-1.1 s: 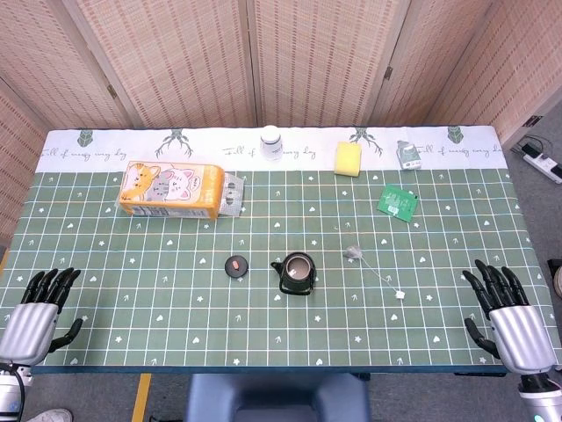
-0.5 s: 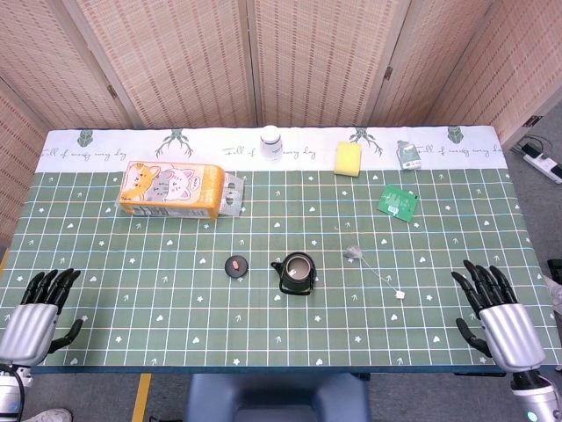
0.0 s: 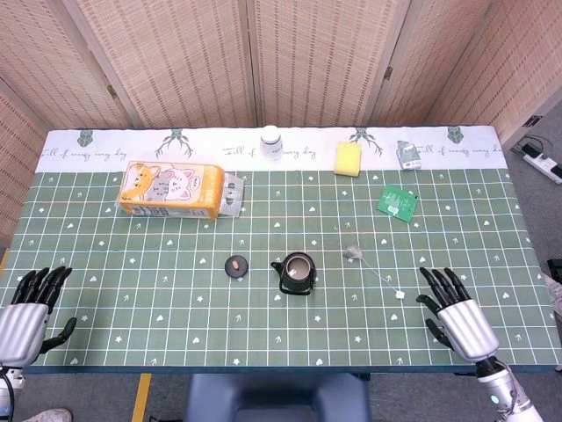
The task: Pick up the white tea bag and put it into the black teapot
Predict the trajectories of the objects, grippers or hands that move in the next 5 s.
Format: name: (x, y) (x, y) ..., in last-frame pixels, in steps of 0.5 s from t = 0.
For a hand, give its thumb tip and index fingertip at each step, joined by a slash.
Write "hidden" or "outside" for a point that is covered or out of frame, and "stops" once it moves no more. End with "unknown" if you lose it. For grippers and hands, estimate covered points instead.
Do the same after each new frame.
left robot hand: (75, 318)/(71, 268) (74, 319)/(70, 269) (73, 319)/(69, 269) (72, 318)/(68, 268) (71, 318)/(66, 267) (70, 317)/(64, 267) (70, 317)/(64, 267) (70, 317)/(64, 266) (69, 317)/(63, 267) stops
right robot hand: (428, 320)/(417, 300) (422, 322)/(414, 306) (416, 316)/(410, 302) (410, 305)/(406, 294) (406, 300)/(403, 290) (403, 299)/(399, 289) (399, 298)/(397, 289) (398, 296)/(395, 288) (396, 293)/(394, 286) (391, 284)/(390, 278) (377, 271)/(374, 263)

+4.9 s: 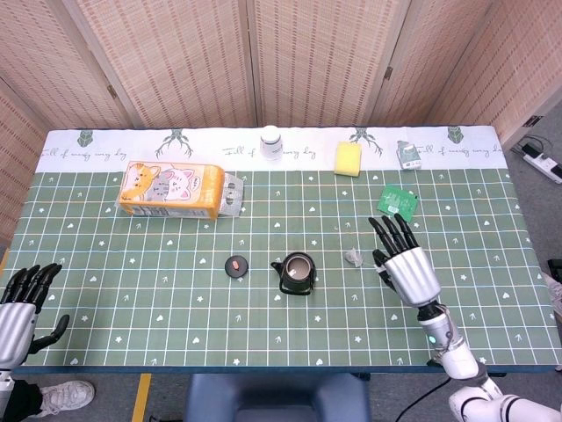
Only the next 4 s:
white tea bag: (354, 258) (344, 288) (322, 262) (300, 267) stops
left robot hand: (68, 315)/(61, 266) (63, 311)/(54, 262) (60, 307)/(51, 258) (55, 305)/(46, 256) (52, 304)/(41, 254) (51, 303)/(40, 253) (54, 305)/(43, 255) (56, 306)/(47, 256) (60, 308)/(52, 258)
right robot hand: (380, 273)/(378, 265) (362, 263)/(358, 254) (335, 253)/(332, 245) (312, 245)/(309, 236) (301, 251)/(298, 243) (305, 265)/(301, 258) (319, 288)/(315, 284) (328, 298)/(310, 278) (368, 296)/(347, 258)

